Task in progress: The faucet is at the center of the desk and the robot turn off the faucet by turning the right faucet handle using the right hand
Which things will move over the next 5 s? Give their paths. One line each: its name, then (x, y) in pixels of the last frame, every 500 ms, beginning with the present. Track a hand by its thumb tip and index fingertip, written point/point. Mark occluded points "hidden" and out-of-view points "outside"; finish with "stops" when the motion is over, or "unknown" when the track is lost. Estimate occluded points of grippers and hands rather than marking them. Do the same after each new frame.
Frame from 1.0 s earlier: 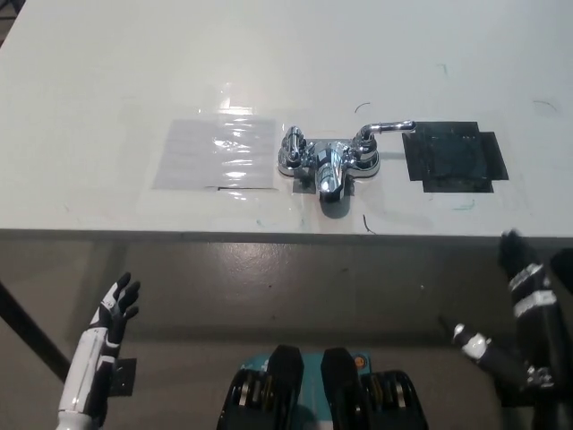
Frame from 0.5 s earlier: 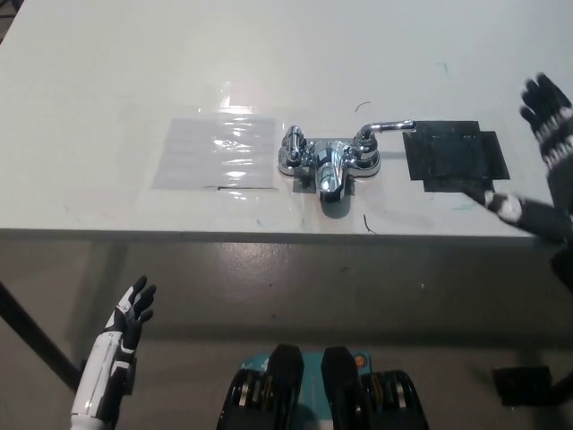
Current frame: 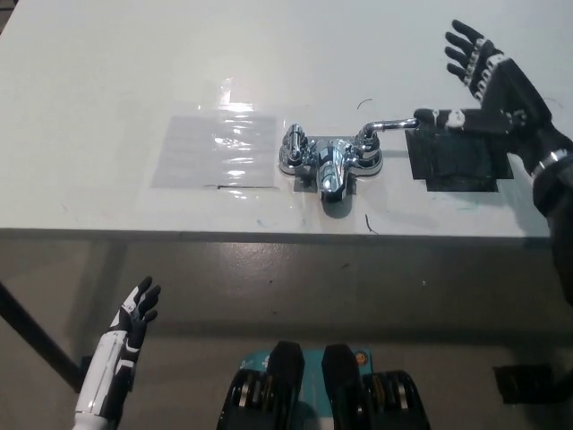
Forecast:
chrome faucet lever handle: (384, 130) (384, 130) (384, 130) (384, 130) (384, 130) (384, 130) (384, 130) (381, 130) (372, 131) (368, 135) (361, 139)
left robot hand: (155, 298)/(149, 279) (147, 318)/(152, 274) (153, 318)/(158, 273) (163, 316)/(162, 269) (177, 312)/(165, 266) (183, 311)/(168, 266) (187, 310)/(169, 265) (189, 308)/(170, 263) (188, 304)/(169, 259) stops
right robot hand: (415, 114)/(454, 23) (395, 116)/(419, 38) (392, 130)/(412, 55) (381, 142)/(399, 72) (366, 125)/(384, 55) (362, 129)/(380, 62) (358, 135)/(376, 70) (353, 141)/(367, 74) (346, 153)/(351, 81) (341, 166)/(340, 90) (328, 165)/(341, 90)

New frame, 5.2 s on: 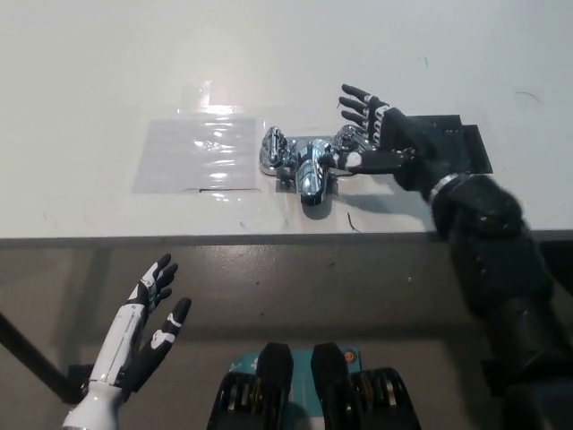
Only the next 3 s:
chrome faucet lever handle: (357, 141) (355, 142) (371, 143) stops
left robot hand: (187, 300)/(168, 255) (185, 299)/(167, 255) (186, 293)/(167, 249) (183, 289)/(166, 244) (164, 287)/(164, 244) (152, 286)/(158, 240) (150, 287)/(155, 242)
right robot hand: (320, 160)/(343, 87) (301, 134)/(361, 76) (258, 104)/(339, 35) (350, 73)/(448, 13) (458, 122)/(560, 84) (417, 324)/(495, 234) (407, 352)/(477, 272)

